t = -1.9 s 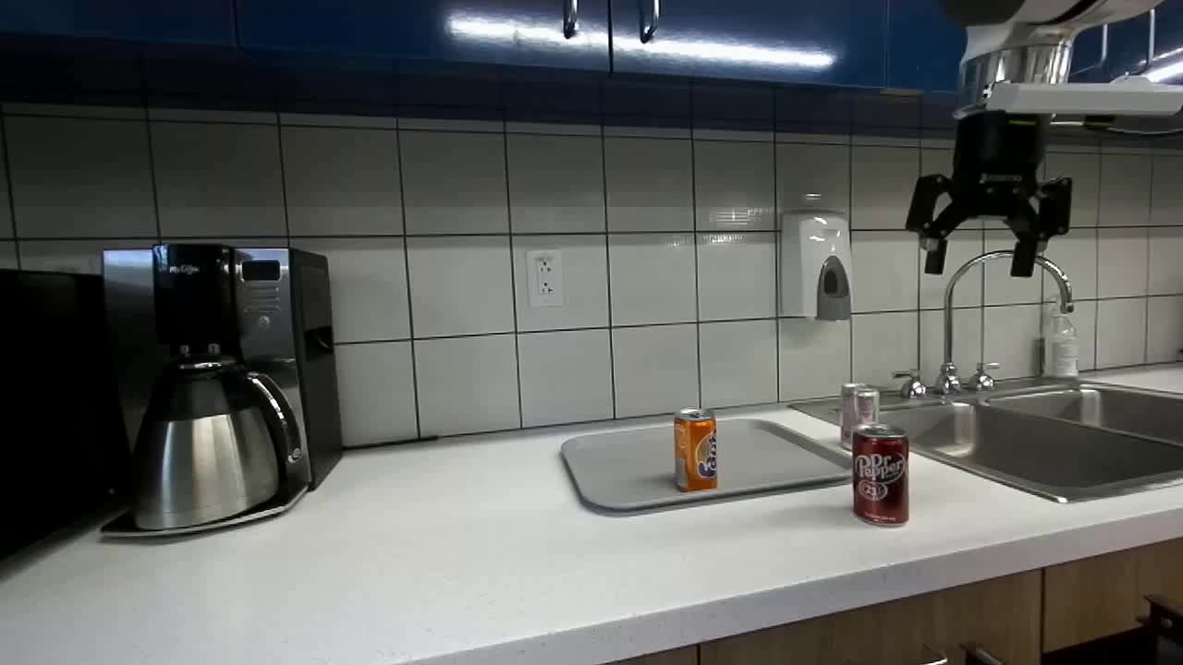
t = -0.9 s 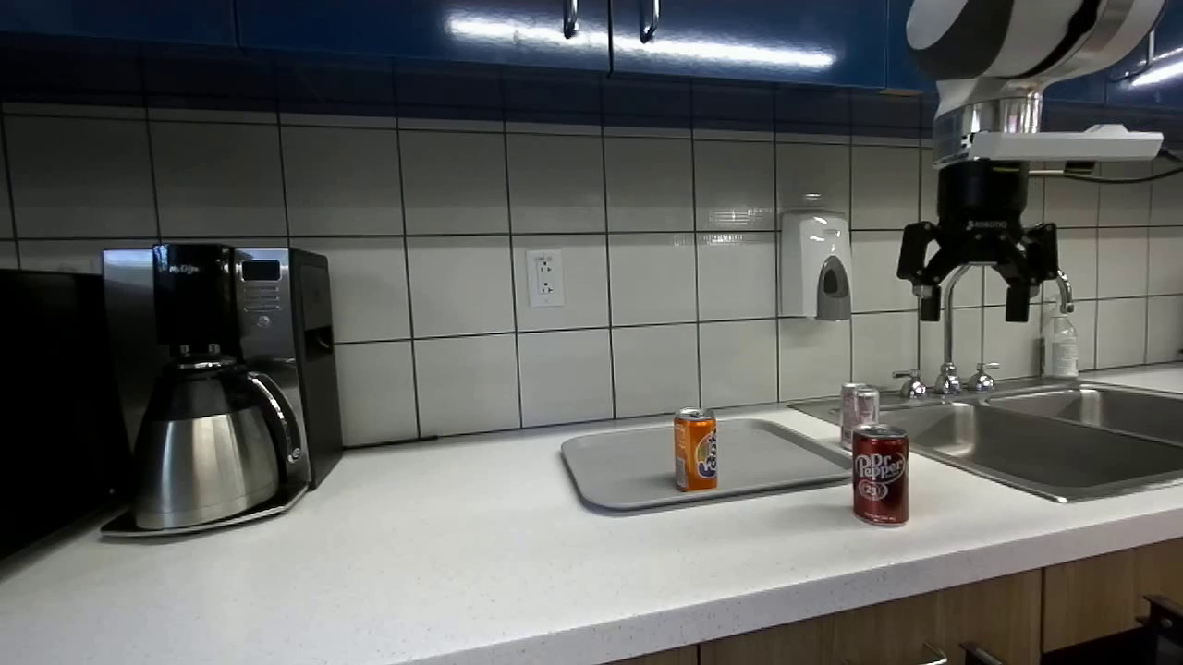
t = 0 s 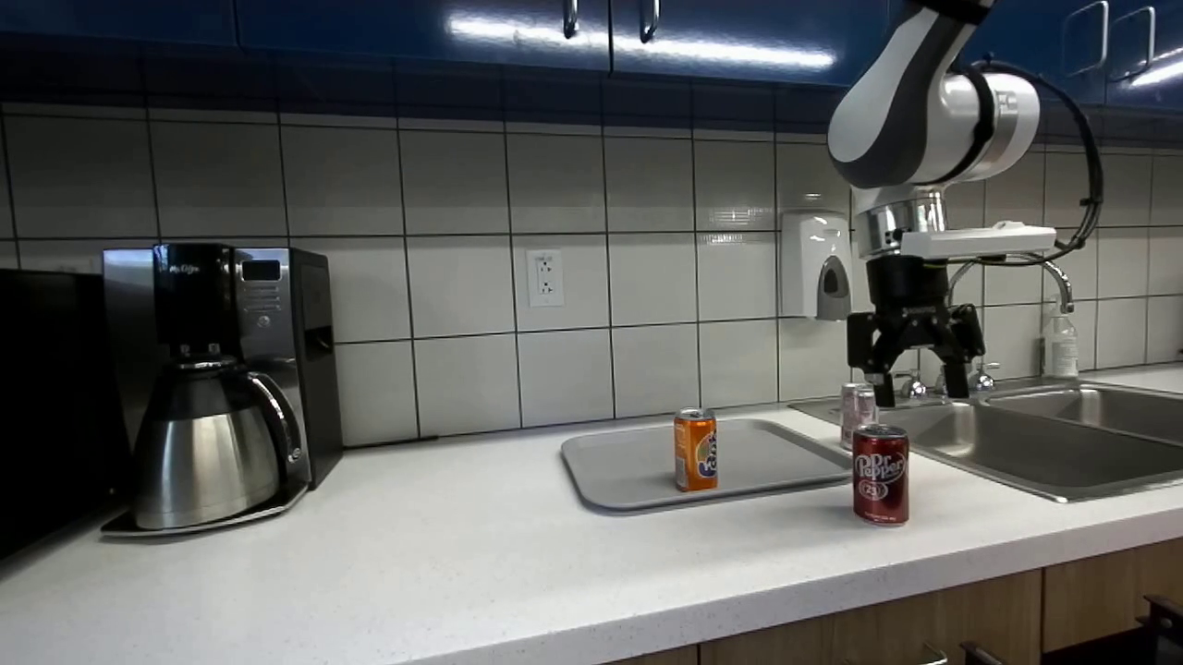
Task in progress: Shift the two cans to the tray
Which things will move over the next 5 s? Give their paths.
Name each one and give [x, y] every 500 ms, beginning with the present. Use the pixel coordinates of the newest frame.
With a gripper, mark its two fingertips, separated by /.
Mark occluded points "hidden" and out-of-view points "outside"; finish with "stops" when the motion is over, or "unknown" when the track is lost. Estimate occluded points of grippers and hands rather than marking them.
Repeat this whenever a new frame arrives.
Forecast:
red Dr Pepper can: [880, 475] [880, 475] [880, 475] [880, 475] [880, 475] [880, 475] [880, 475] [882, 475] [864, 447] [822, 429] [788, 429]
gripper: [955, 396]/[892, 406] [928, 405]/[871, 415] [912, 415]/[857, 427] [910, 434]/[856, 447] [912, 446]/[860, 461] [915, 454]/[863, 470] [915, 457]/[865, 473] [909, 466]/[875, 477] [894, 442]/[860, 452] [851, 420]/[818, 427] [808, 422]/[777, 428]

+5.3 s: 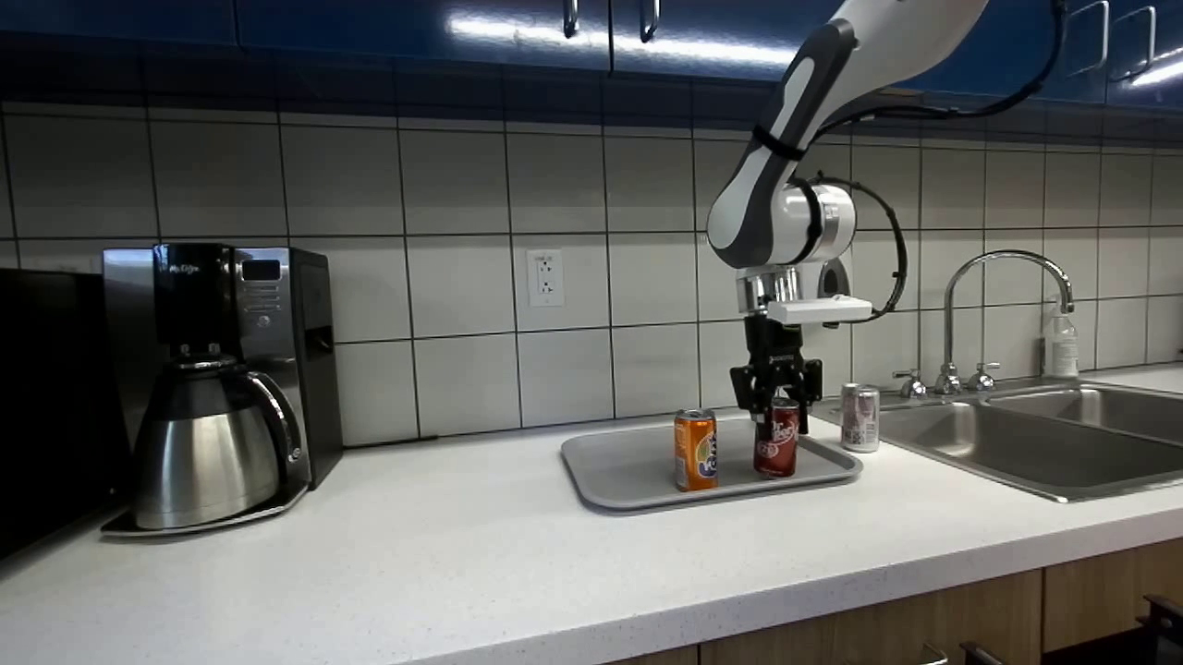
gripper: [800, 434]/[770, 440] [788, 431]/[757, 438] [790, 415]/[746, 424] [787, 380]/[743, 388] [814, 365]/[769, 372] [854, 341]/[809, 349] [891, 333]/[844, 341] [895, 356]/[849, 364] [887, 373]/[843, 381] [880, 385]/[836, 394] [881, 391]/[837, 400]

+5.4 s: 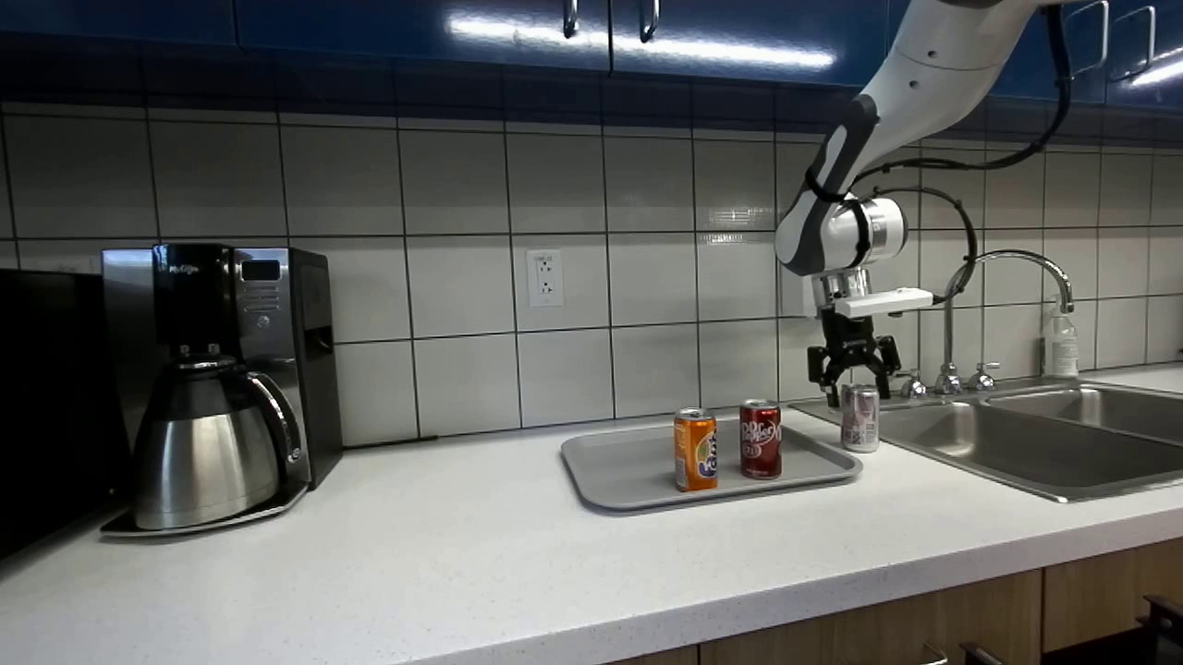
silver soda can: [860, 417] [860, 417] [860, 417] [860, 417] [860, 417] [852, 410] [844, 401] [832, 389] [805, 375] [783, 388] [773, 406]
gripper: [884, 399]/[839, 408] [890, 404]/[846, 413] [895, 409]/[849, 418] [893, 408]/[848, 418] [889, 405]/[845, 414] [886, 409]/[845, 417] [878, 412]/[848, 419] [849, 381]/[821, 386] [821, 371]/[794, 376] [799, 386]/[773, 391] [788, 403]/[762, 409]

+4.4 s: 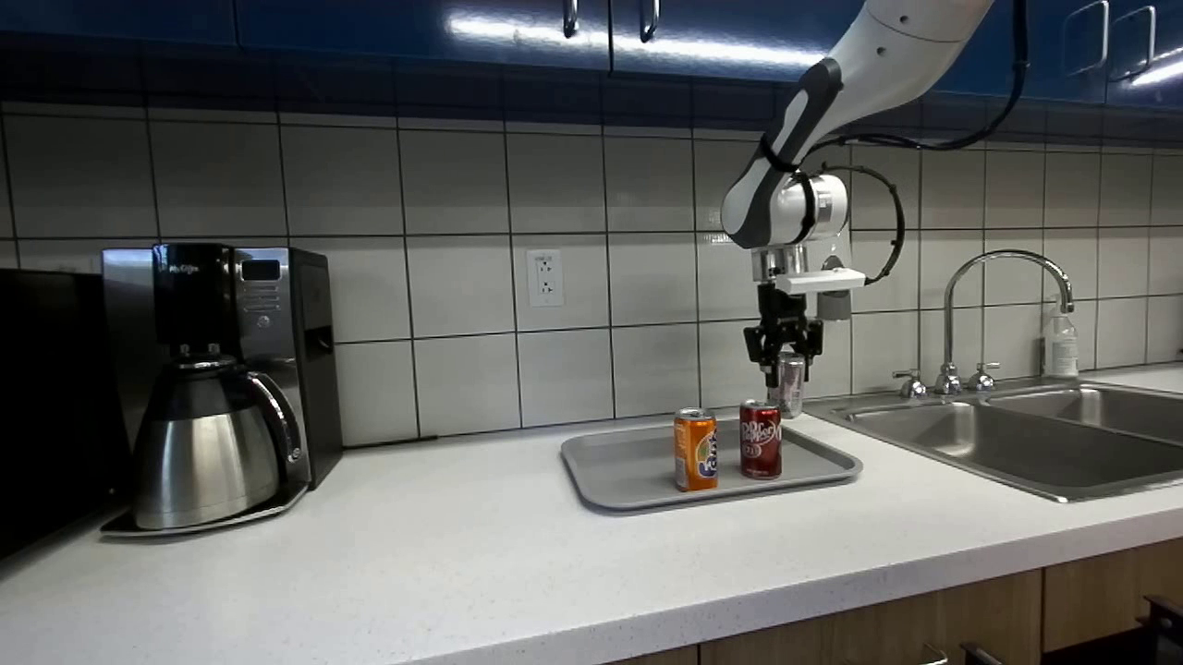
silver soda can: [786, 384] [775, 403] [773, 410] stops
gripper: [803, 382]/[776, 387] [790, 401]/[763, 407] [788, 405]/[761, 411] [789, 412]/[762, 418] [794, 402]/[755, 411] [791, 383]/[751, 391] [793, 363]/[754, 371] [809, 348]/[768, 356] [850, 342]/[805, 349] [895, 336]/[845, 342] [928, 324]/[874, 330]

